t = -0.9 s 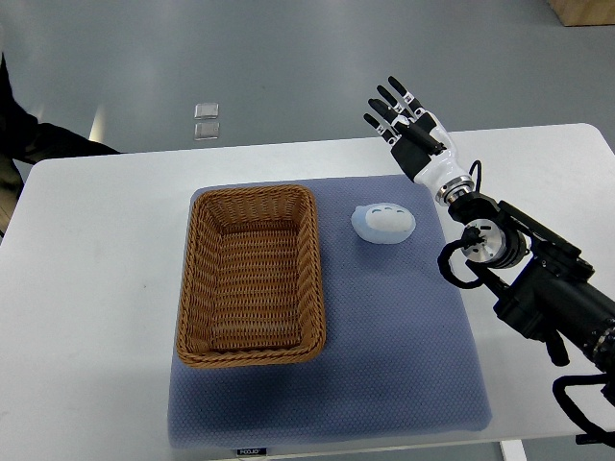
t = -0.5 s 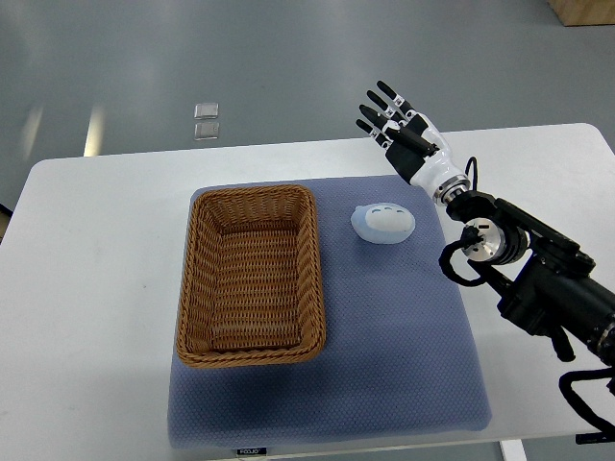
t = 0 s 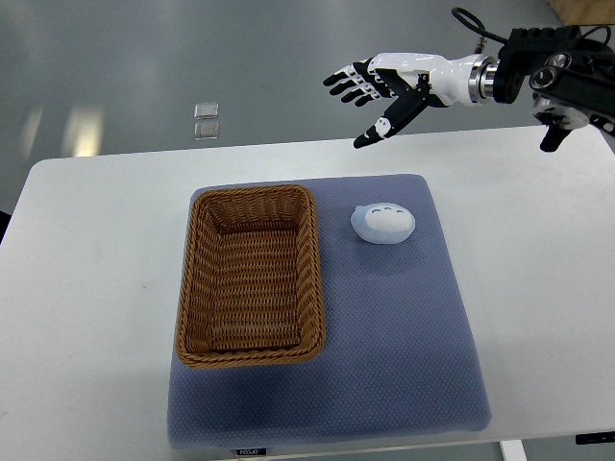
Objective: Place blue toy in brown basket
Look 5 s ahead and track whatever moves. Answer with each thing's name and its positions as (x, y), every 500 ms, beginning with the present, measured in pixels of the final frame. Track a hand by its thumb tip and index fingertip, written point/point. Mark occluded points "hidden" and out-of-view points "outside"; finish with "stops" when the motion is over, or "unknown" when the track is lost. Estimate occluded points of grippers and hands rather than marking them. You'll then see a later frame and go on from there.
light blue plush toy: (383, 223) (383, 223) (383, 223) (382, 224) (356, 224) (290, 226) (225, 227) (232, 236) (253, 245) (248, 249) (248, 249)
black and white robot hand: (357, 144)/(325, 83) (392, 213)/(346, 165) (388, 221)/(354, 180) (383, 229)/(361, 194) (355, 233)/(341, 202) (290, 233)/(276, 201) (225, 233)/(211, 199) (235, 246)/(218, 210) (253, 249)/(232, 208) (227, 189)/(208, 136) (372, 89)/(387, 45)

